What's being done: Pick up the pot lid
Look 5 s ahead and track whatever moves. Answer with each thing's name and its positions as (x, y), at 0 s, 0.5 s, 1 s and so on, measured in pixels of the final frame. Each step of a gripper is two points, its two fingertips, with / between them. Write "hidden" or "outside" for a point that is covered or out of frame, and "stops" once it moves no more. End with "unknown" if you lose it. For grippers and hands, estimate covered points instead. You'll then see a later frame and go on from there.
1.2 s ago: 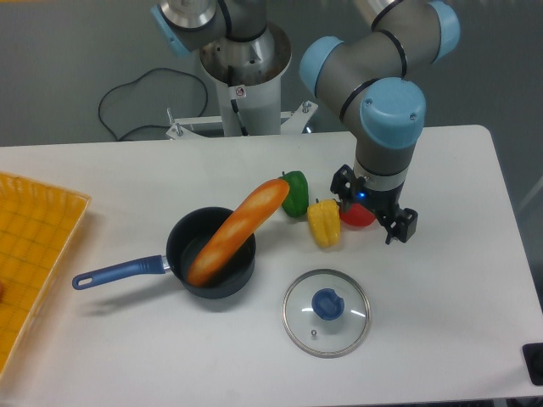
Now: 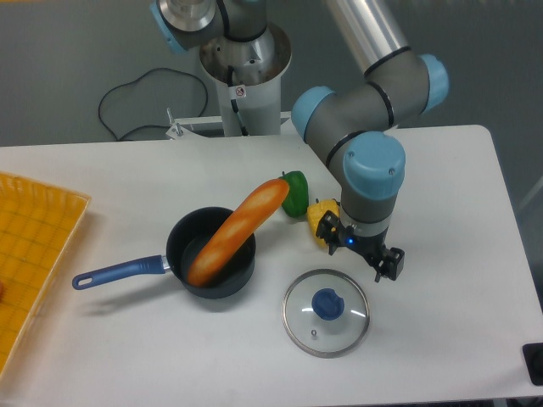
gripper: (378, 277)/(335, 252) (374, 292)/(330, 268) (370, 300)/(332, 271) (357, 306)/(323, 273) (353, 313)/(320, 279) (346, 319)/(314, 285) (341, 319)/(310, 284) (338, 320)/(307, 286) (335, 318)/(310, 290) (333, 316)/(313, 293) (334, 313)/(315, 293)

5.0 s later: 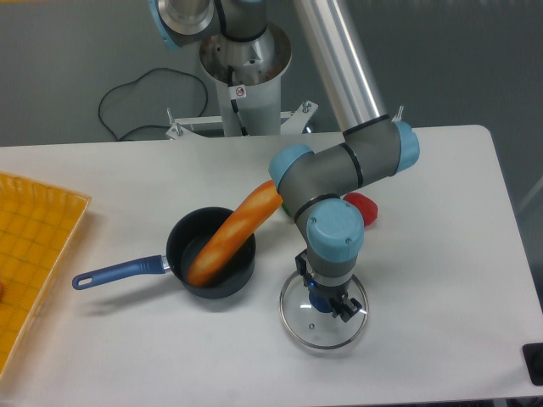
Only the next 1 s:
glass pot lid with blue knob: (324, 306) (329, 292) (333, 282)
gripper: (334, 313)/(315, 293) (339, 302)/(319, 282) (344, 282)/(324, 261)

